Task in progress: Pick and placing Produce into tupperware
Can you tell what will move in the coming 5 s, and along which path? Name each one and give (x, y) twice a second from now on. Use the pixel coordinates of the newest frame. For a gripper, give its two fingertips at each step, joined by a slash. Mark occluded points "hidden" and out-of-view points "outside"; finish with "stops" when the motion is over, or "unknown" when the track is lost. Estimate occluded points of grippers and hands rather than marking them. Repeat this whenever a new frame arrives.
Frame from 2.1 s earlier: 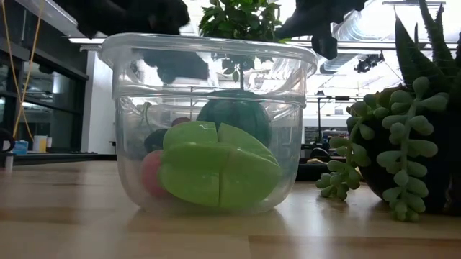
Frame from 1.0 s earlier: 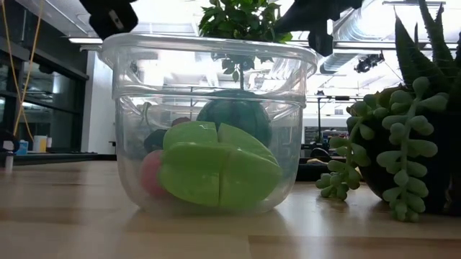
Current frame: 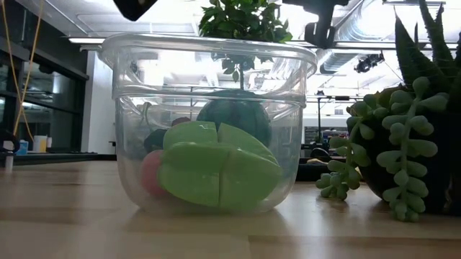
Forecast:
red toy cherry: hidden hidden (179, 1) (183, 1) (187, 26) (191, 62) (171, 105) hidden hidden hidden hidden
robot's left gripper: outside outside outside outside (188, 12)/outside (192, 59)/(190, 47) (204, 57)/(204, 38) (215, 41)/(216, 21) outside outside (174, 31)/(174, 31)
robot's right gripper: (281, 4)/(281, 5) outside outside outside outside outside outside outside outside outside (344, 45)/(344, 45)

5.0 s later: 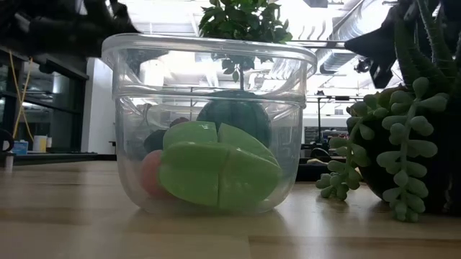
robot's left gripper: (172, 34)/(172, 34) (164, 52)/(164, 52) (153, 68)/(153, 68) (134, 107)/(134, 107) (124, 105)/(124, 105) (120, 92)/(120, 92) (118, 89)/(118, 89) stops
robot's right gripper: (344, 45)/(344, 45) (343, 57)/(343, 57) (341, 68)/(341, 68) (346, 95)/(346, 95) (349, 105)/(349, 105) (351, 109)/(351, 109) (351, 102)/(351, 102) (346, 80)/(346, 80) (348, 75)/(348, 75) (352, 73)/(352, 73) (364, 62)/(364, 62)

